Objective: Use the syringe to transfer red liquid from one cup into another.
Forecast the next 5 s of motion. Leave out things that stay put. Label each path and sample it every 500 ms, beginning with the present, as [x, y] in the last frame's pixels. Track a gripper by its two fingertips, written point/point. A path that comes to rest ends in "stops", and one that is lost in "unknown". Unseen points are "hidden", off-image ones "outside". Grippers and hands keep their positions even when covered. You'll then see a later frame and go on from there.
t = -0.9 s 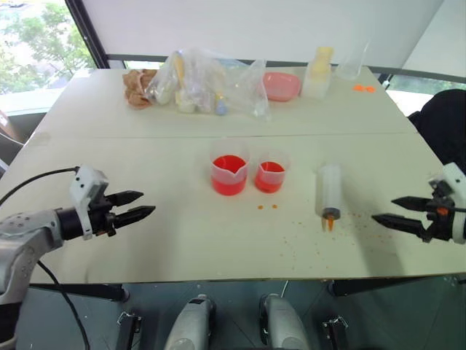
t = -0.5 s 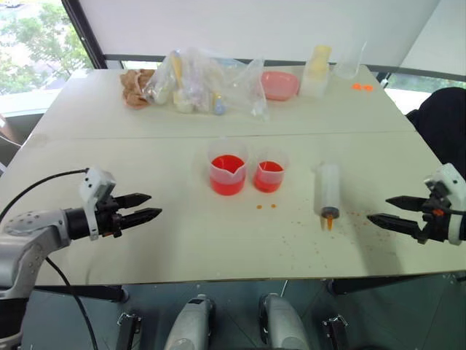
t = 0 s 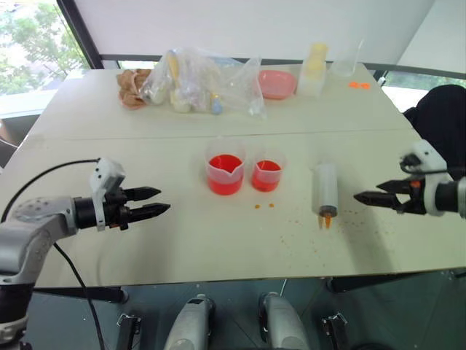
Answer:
clear syringe with orange tip: [329, 187] [327, 187] [324, 186] [301, 144] [265, 91] [228, 106] [218, 121] [221, 124] [217, 124] [212, 125] [210, 123]
left gripper: [161, 191]/[170, 206] [163, 190]/[173, 205] [165, 188]/[175, 205] [155, 154]/[165, 171] [145, 120]/[156, 136] [151, 76]/[164, 95] [191, 68]/[201, 89] [212, 67]/[221, 90] [214, 71]/[219, 88] [212, 77]/[212, 86] [209, 73]/[209, 81]
right gripper: [353, 196]/[376, 186] [332, 190]/[348, 182] [312, 183]/[320, 177] [288, 139]/[301, 133] [252, 84]/[278, 78] [216, 103]/[243, 97] [205, 118]/[231, 112] [208, 123]/[232, 117] [205, 122]/[228, 117] [199, 123]/[222, 118] [199, 126]/[221, 121]

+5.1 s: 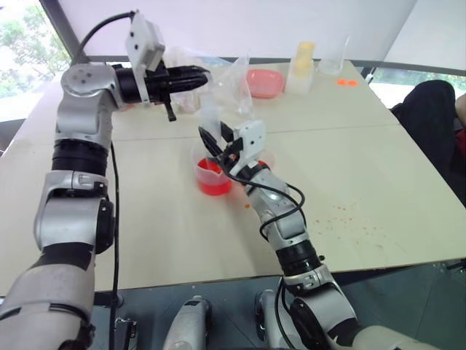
clear syringe with orange tip: [210, 122] [202, 114] [253, 86] [284, 78] [275, 107] [272, 119] [272, 117] [268, 122] [284, 107] [304, 87] [342, 151]
left gripper: [209, 71]/[208, 80] [182, 88]/[191, 112] [181, 92]/[193, 113] [196, 83]/[210, 105] [250, 44]/[266, 74] [275, 45]/[282, 74] [280, 58]/[279, 67] [276, 71]/[275, 80] [274, 69]/[279, 84] [228, 72]/[242, 96] [209, 168]/[218, 198]
right gripper: [199, 127]/[221, 121] [189, 124]/[213, 117] [238, 88]/[266, 85] [267, 77]/[297, 77] [261, 106]/[289, 104] [259, 121]/[285, 117] [258, 116]/[283, 112] [256, 117]/[280, 112] [272, 101]/[297, 97] [291, 76]/[319, 75] [332, 140]/[339, 136]

